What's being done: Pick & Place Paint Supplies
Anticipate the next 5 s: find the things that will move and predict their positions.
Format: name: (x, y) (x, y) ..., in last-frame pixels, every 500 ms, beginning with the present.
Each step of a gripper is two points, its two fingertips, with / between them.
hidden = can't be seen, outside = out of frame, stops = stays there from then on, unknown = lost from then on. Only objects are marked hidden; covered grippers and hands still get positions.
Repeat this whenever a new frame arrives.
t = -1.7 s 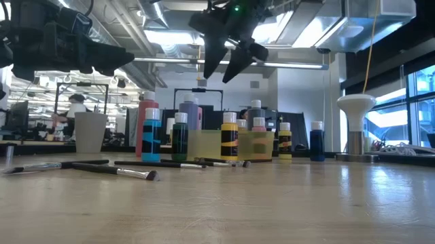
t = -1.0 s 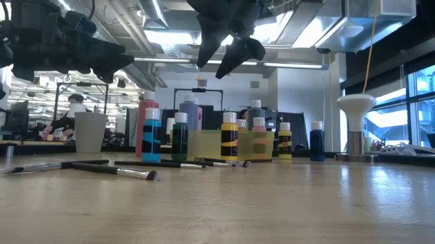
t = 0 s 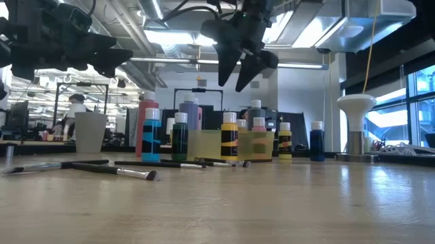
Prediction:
golden yellow paint bottle: (230, 137) (230, 137) (230, 137) (230, 137) (230, 137) (230, 129) (232, 115) (233, 101) (237, 112) (238, 123) (238, 129)
robot's left gripper: (132, 54)/(116, 43) (132, 57)/(116, 46) (132, 58)/(116, 46) (132, 59)/(116, 48) (132, 59)/(116, 48) (132, 59)/(116, 48) (132, 59)/(116, 48) (132, 59)/(116, 48) (131, 63)/(116, 52) stops
robot's right gripper: (221, 85)/(237, 90) (221, 104)/(237, 107) (221, 115)/(237, 117) (222, 122)/(238, 123) (227, 122)/(234, 123) (227, 122)/(234, 123) (225, 110)/(233, 111) (223, 81)/(231, 83) (233, 98)/(240, 98) (236, 115)/(244, 116) (230, 116)/(254, 117)

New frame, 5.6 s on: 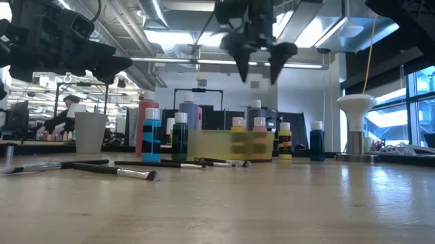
robot's left gripper: (131, 63)/(115, 52) (130, 69)/(114, 58) (130, 72)/(114, 61) (130, 72)/(114, 61) (130, 72)/(114, 61) (135, 51)/(122, 38) (137, 60)/(129, 47) (138, 62)/(133, 52) stops
robot's right gripper: (245, 83)/(272, 85) (253, 67)/(281, 73) (280, 96)/(305, 96) (270, 103)/(292, 104) (276, 109)/(296, 110) (280, 115)/(293, 116) (286, 115)/(291, 117) (287, 118)/(291, 115) (287, 128)/(289, 126) (281, 129)/(283, 127) (281, 132)/(282, 130)

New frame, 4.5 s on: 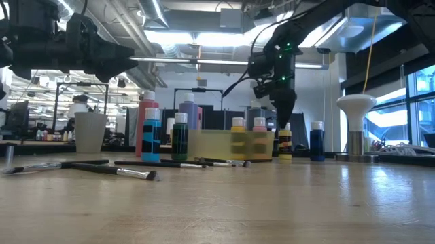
pale yellow paint bottle: (285, 141) (285, 141) (285, 141) (285, 141) (285, 141) (285, 141) (287, 140) (290, 136) (299, 134) (283, 101) (251, 79)
robot's right gripper: (281, 129)/(283, 127) (281, 132)/(282, 130) (282, 132)/(283, 131) (284, 132)/(286, 131) (284, 132)/(285, 132) (284, 132)/(285, 132) (287, 132)/(288, 131) (287, 125)/(288, 125) (295, 122)/(296, 122) (282, 90)/(283, 90) (252, 67)/(254, 68)

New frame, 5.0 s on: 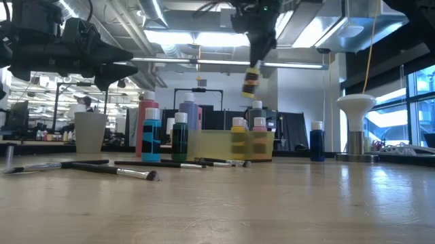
pale yellow paint bottle: (251, 79) (218, 87) (218, 116) (223, 126) (229, 126) (228, 129) (229, 134) (228, 134) (227, 135) (229, 136) (231, 137)
robot's right gripper: (252, 67)/(254, 68) (220, 73)/(222, 75) (219, 103)/(222, 103) (224, 114)/(226, 115) (226, 114)/(229, 115) (226, 117)/(228, 118) (227, 122)/(230, 123) stops

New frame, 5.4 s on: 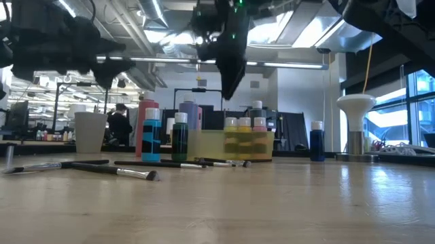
robot's left gripper: (135, 64)/(126, 48) (136, 26)/(120, 8) (118, 40)/(112, 19) (47, 90)/(55, 64) outside/(9, 94) outside/(1, 136) outside/(6, 160) (2, 169)/(13, 176) (15, 176)/(26, 182) (7, 178)/(15, 185) (11, 179)/(14, 184)
robot's right gripper: (225, 98)/(227, 100) (236, 52)/(236, 64) outside outside outside outside outside outside outside outside outside

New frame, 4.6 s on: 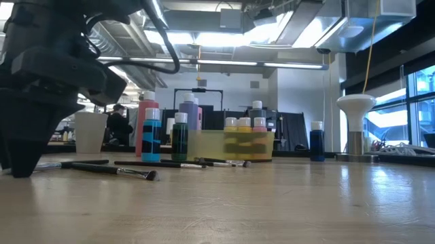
black-handled brush: (57, 166) (57, 165) (64, 165) (84, 106) (105, 47) (134, 18) hidden (109, 7) (93, 22) (87, 53) (78, 75)
robot's left gripper: (8, 178)/(16, 185) (13, 179)/(16, 183) (15, 178)/(16, 180) (20, 151)/(20, 151) (70, 49)/(70, 49) (129, 25)/(129, 25) (135, 5)/(134, 5) (118, 15)/(118, 15) (78, 32)/(78, 32) (75, 40)/(75, 40) (70, 61)/(69, 61)
robot's right gripper: outside outside outside outside outside outside outside outside (249, 20)/(254, 9) (247, 36)/(253, 25) (247, 39)/(253, 28)

